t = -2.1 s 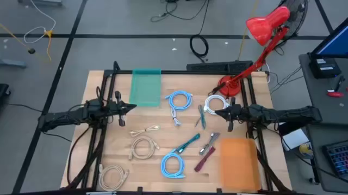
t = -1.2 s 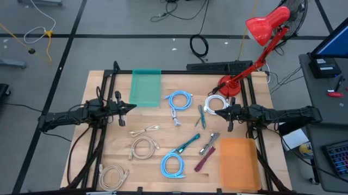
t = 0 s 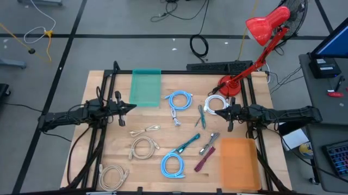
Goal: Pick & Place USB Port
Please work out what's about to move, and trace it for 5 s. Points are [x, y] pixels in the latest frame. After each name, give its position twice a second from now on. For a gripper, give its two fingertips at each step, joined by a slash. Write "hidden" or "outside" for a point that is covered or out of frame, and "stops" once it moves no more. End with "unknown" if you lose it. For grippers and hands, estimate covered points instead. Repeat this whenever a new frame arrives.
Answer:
robot's left gripper: [137, 106]/[137, 106] [137, 105]/[137, 106] [132, 93]/[132, 93] [113, 78]/[113, 78] [116, 82]/[116, 82] [120, 85]/[119, 85] [124, 88]/[124, 88] [124, 90]/[124, 90] stops
robot's right gripper: [215, 112]/[215, 112] [215, 112]/[215, 112] [220, 104]/[220, 104] [247, 79]/[247, 79] [246, 82]/[246, 82] [212, 93]/[213, 87] [211, 119]/[214, 111] [214, 120]/[214, 112] [219, 118]/[219, 110] [218, 118]/[219, 111] [219, 117]/[220, 116]

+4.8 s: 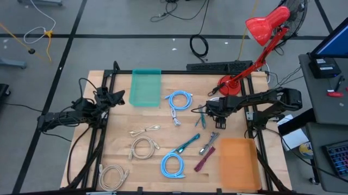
white coiled cable: [216, 105] [218, 104] [191, 82] [157, 84] [149, 90] [168, 98] [205, 123] [233, 158] [237, 168] [239, 175] [239, 175]
robot's left gripper: [125, 92]/[125, 92] [126, 92]/[126, 92] [126, 92]/[126, 92] [125, 93]/[125, 93] [125, 93]/[125, 93] [125, 94]/[125, 94] [128, 98]/[128, 98] [129, 103]/[129, 103] [135, 114]/[134, 114] [140, 120]/[139, 120] [140, 119]/[139, 119]
robot's right gripper: [219, 118]/[220, 113] [215, 113]/[215, 112] [184, 93]/[185, 92] [153, 93]/[153, 92] [143, 101]/[144, 100] [164, 101]/[165, 100] [207, 136]/[207, 135] [235, 181]/[235, 180] [240, 183]/[240, 182] [240, 187]/[240, 185] [240, 188]/[241, 180]

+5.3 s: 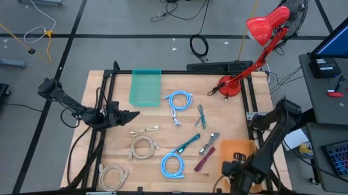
grey-teal bundled USB cable: [202, 116] [202, 116] [202, 116] [202, 116] [202, 116] [202, 116] [196, 115] [181, 97] [172, 83] stops
robot's left gripper: [140, 113]/[140, 113] [137, 109]/[137, 109] [144, 116]/[143, 118] [143, 110]/[139, 113] [143, 109]/[139, 112] [143, 109]/[138, 112] [143, 108]/[139, 111] [143, 101]/[138, 104] [153, 85]/[147, 89] [166, 81]/[162, 86] [173, 81]/[168, 86]
robot's right gripper: [231, 179]/[232, 172] [202, 133]/[205, 128] [201, 125]/[205, 122] [202, 125]/[207, 123] [199, 120]/[203, 118] [201, 121]/[206, 119] [200, 123]/[201, 123] [178, 105]/[178, 105] [172, 88]/[172, 88] [170, 89]/[170, 89] [169, 90]/[169, 90]

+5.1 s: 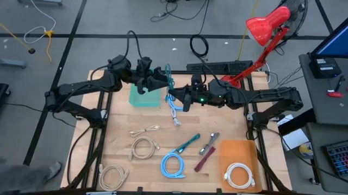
grey-teal bundled USB cable: [170, 82] [162, 82] [154, 82] [150, 86] [148, 92] [146, 96] stops
robot's left gripper: [173, 80]/[168, 85] [172, 81]/[171, 83] [160, 80]/[160, 80] [145, 94]/[145, 94] [147, 98]/[147, 98] [148, 99]/[148, 99] [148, 99]/[148, 99] [146, 94]/[146, 98] [144, 90]/[145, 95] [146, 103]/[147, 107] [138, 118]/[139, 123]
robot's right gripper: [169, 90]/[169, 90] [168, 90]/[168, 90] [165, 100]/[165, 97] [166, 111]/[166, 107] [167, 110]/[168, 105] [167, 108]/[168, 104] [167, 108]/[168, 104] [167, 108]/[168, 104] [167, 109]/[168, 104] [173, 114]/[176, 110] [176, 115]/[179, 112]

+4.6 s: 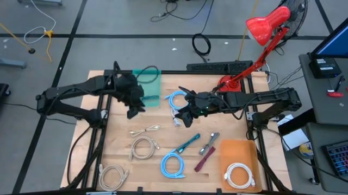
cream bundled USB cable: [145, 131] [145, 131] [145, 131] [145, 131] [145, 129] [146, 126] [146, 109] [146, 88] [146, 87] [146, 92] [146, 96]
robot's left gripper: [145, 107]/[145, 112] [138, 120]/[139, 125] [137, 128]/[137, 133] [139, 130]/[139, 135] [139, 131]/[139, 134] [140, 130]/[140, 130] [145, 108]/[145, 108] [142, 90]/[142, 90] [140, 90]/[140, 90] [141, 92]/[141, 92] [142, 99]/[142, 99]

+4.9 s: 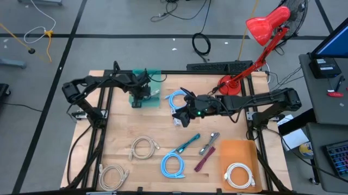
robot's left gripper: [142, 98]/[142, 98] [141, 96]/[141, 98] [140, 93]/[140, 97] [145, 96]/[146, 98] [153, 111]/[153, 111] [152, 112]/[152, 112] [151, 118]/[151, 118] [150, 121]/[150, 121] stops
robot's right gripper: [172, 114]/[175, 111] [171, 112]/[174, 109] [171, 112]/[174, 109] [171, 112]/[174, 109] [174, 114]/[178, 111] [174, 124]/[178, 123] [174, 121]/[178, 118] [174, 120]/[178, 117] [177, 123]/[181, 120] [178, 126]/[181, 124] [179, 128]/[179, 128]

